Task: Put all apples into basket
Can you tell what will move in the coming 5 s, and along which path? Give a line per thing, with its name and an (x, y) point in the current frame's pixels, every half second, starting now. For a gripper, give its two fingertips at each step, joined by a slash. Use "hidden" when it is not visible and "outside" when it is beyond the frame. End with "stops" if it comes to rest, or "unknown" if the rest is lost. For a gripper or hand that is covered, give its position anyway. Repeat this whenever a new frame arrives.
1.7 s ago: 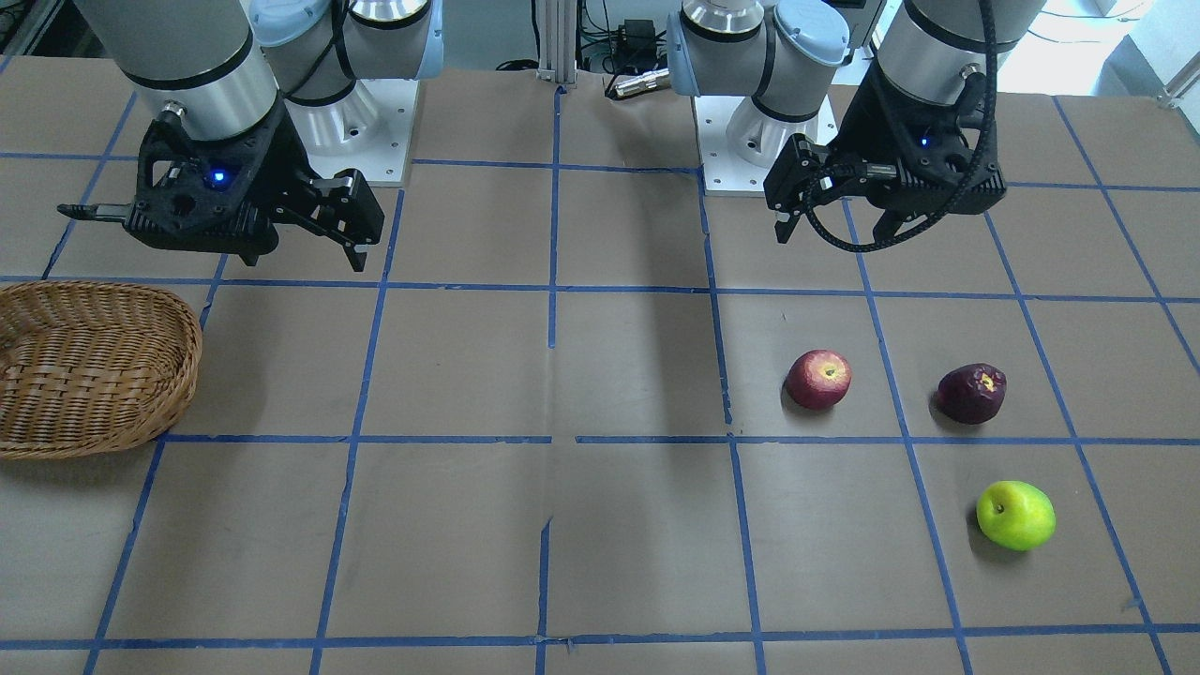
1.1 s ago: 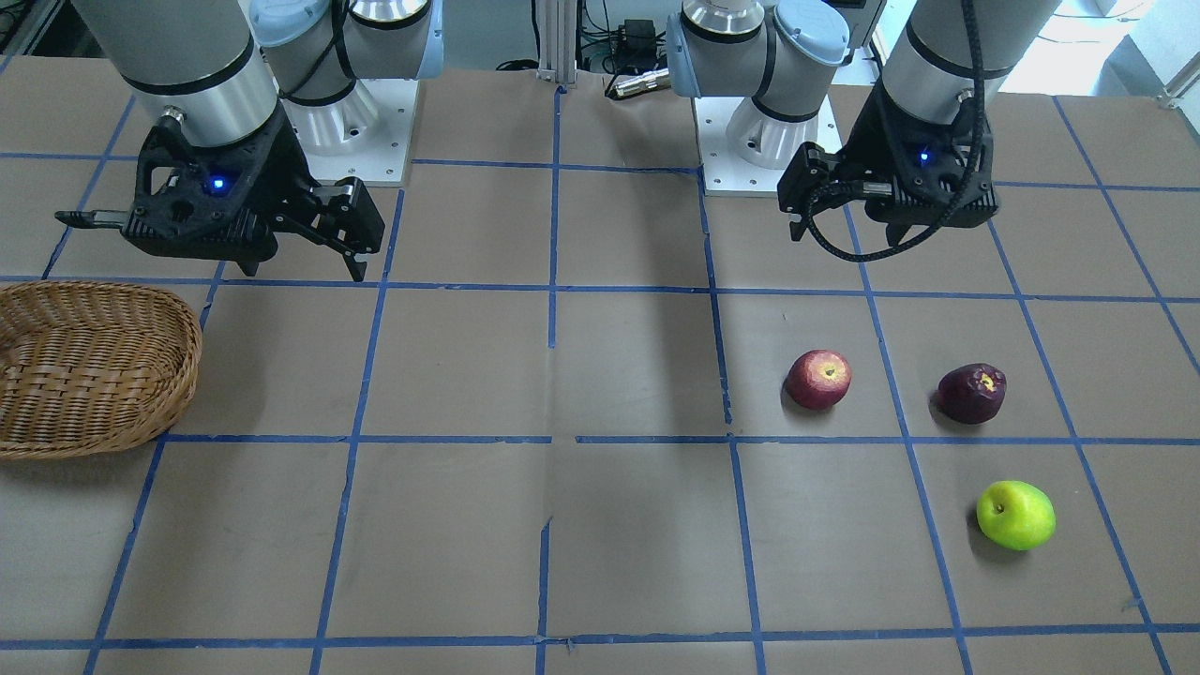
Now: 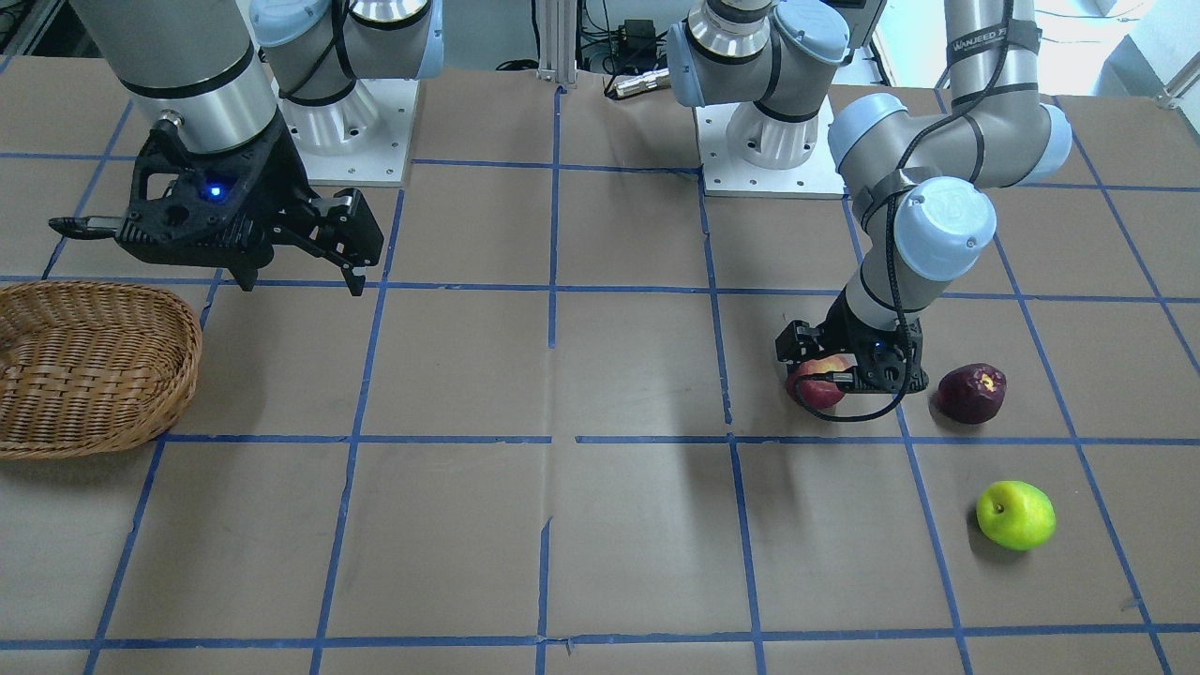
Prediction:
red apple: (818, 379) (815, 380) (812, 381) (816, 382) (817, 383) (720, 384) (612, 393) (550, 407) (546, 419) (543, 431) (542, 435)
robot's left gripper: (857, 368)/(791, 368) (839, 375)/(777, 375) (836, 379)/(775, 378) (854, 381)/(793, 382) (844, 383)/(791, 384) (772, 385)/(720, 385) (613, 389)/(558, 388) (574, 420)/(520, 419) (590, 438)/(522, 434) (767, 427)/(693, 423) (987, 407)/(912, 402)
robot's right gripper: (354, 288)/(255, 283) (354, 288)/(256, 283) (354, 288)/(255, 283) (354, 288)/(255, 282) (354, 288)/(255, 282) (354, 288)/(255, 283) (354, 288)/(256, 283) (355, 288)/(257, 284) (363, 292)/(266, 287) (451, 344)/(363, 338) (551, 413)/(478, 409)

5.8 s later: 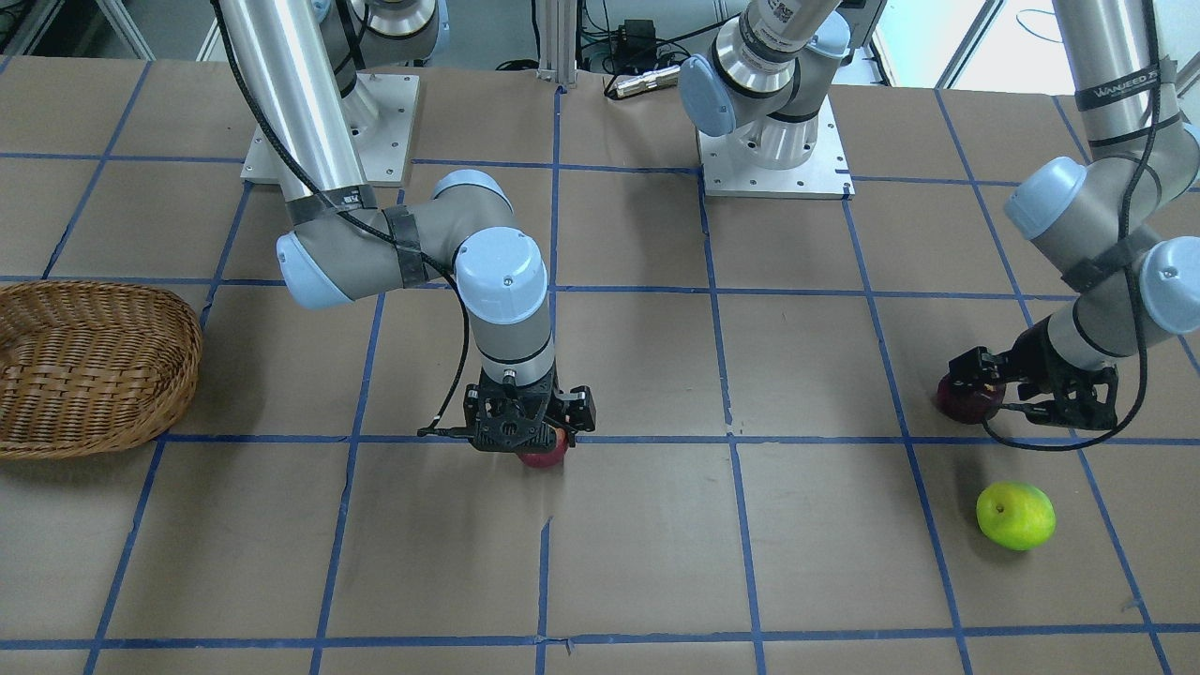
red apple: (542, 435) (405, 424) (268, 413) (144, 403) (85, 404) (25, 405) (2, 405) stops
dark purple apple: (971, 392) (942, 398) (913, 404) (867, 411) (733, 423) (598, 436) (546, 442) stops
robot's left gripper: (1016, 395)/(953, 388) (995, 395)/(937, 388) (993, 397)/(938, 389) (888, 411)/(828, 394) (719, 429)/(658, 419) (596, 434)/(538, 427) (571, 435)/(514, 431) (588, 435)/(519, 431) (684, 429)/(613, 431) (878, 422)/(809, 423) (1028, 441)/(958, 438)
robot's right gripper: (568, 439)/(502, 437) (560, 445)/(503, 445) (408, 451)/(342, 448) (154, 402)/(84, 399) (34, 386)/outside outside (3, 370)/outside (103, 365)/(24, 370) (279, 385)/(204, 379) (426, 384)/(354, 371) (547, 412)/(475, 398)

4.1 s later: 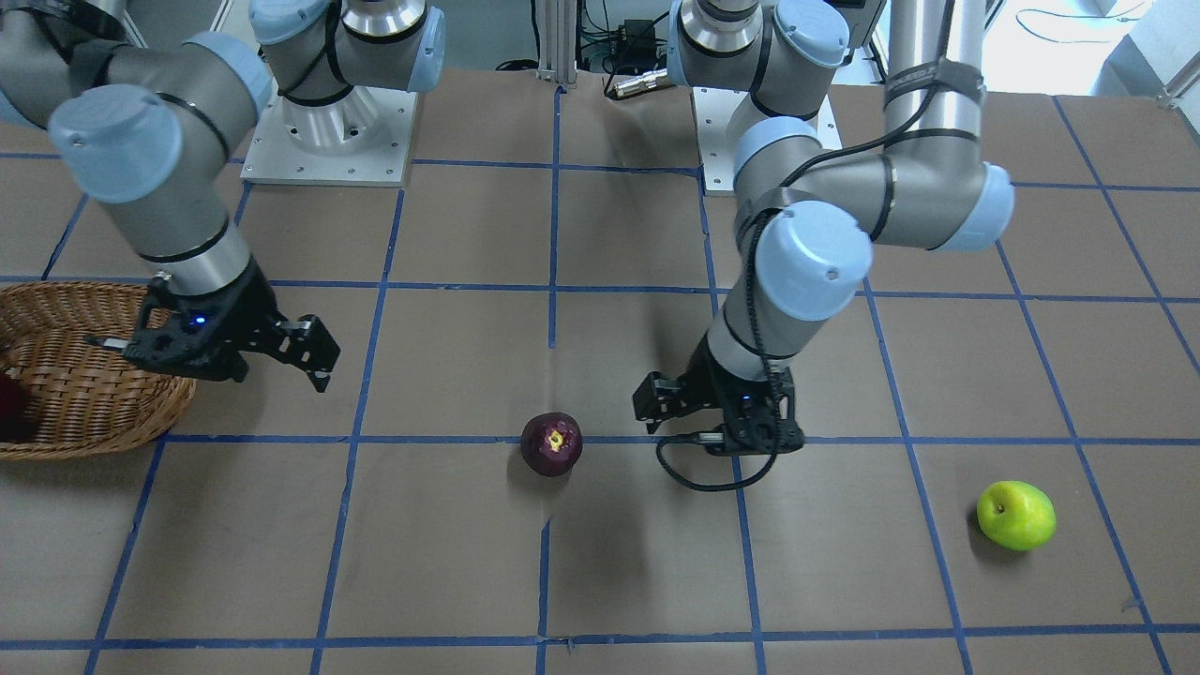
dark purple apple: (551, 444) (551, 444) (551, 444) (551, 444) (485, 441) (400, 437) (264, 424) (128, 411) (36, 402) stops
green apple: (1014, 514) (1014, 514) (1014, 514) (1014, 514) (1014, 514) (997, 511) (896, 498) (796, 485) (694, 470) (590, 451) (551, 443)
robot's left gripper: (723, 425)/(652, 428) (926, 424)/(860, 425) (1052, 452)/(979, 446) (1097, 486)/(1024, 476) (1077, 503)/(1010, 493) (1051, 513)/(990, 503) (1038, 517)/(990, 508) (921, 490)/(869, 482) (681, 460)/(625, 462) (586, 438)/(532, 441) (593, 426)/(524, 431)
robot's right gripper: (319, 385)/(245, 376) (459, 387)/(387, 374) (562, 418)/(490, 404) (580, 442)/(512, 430) (571, 456)/(514, 448) (423, 441)/(357, 436) (155, 396)/(80, 404) (49, 388)/outside (58, 384)/outside (105, 351)/(27, 360) (265, 359)/(190, 359)

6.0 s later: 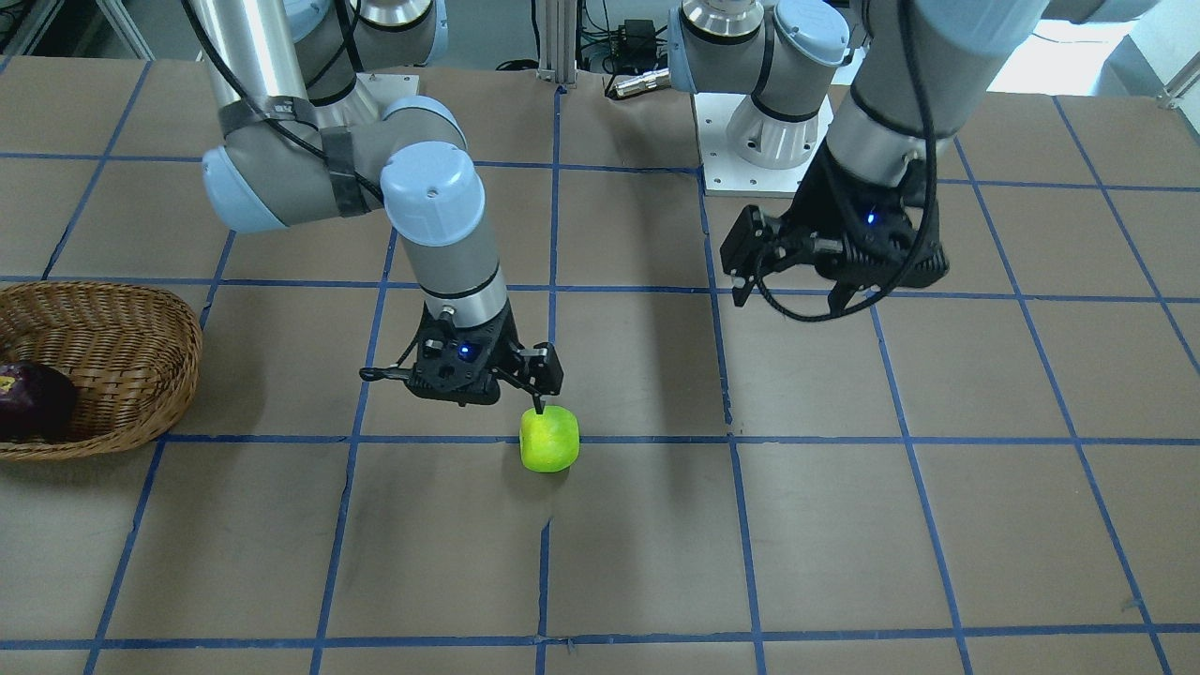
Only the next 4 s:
green apple: (549, 439) (549, 439) (547, 438) (384, 420) (242, 403) (146, 390) (107, 388) (105, 394) (103, 398)
robot's left gripper: (824, 312)/(738, 305) (870, 242)/(778, 237) (883, 239)/(790, 235) stops
robot's right gripper: (535, 405)/(465, 398) (581, 435)/(512, 427) (579, 451)/(516, 446) (486, 436)/(427, 430) (239, 407)/(170, 405) (124, 375)/(60, 381) (104, 355)/(19, 361) (110, 277)/(17, 275) (243, 243)/(147, 231)

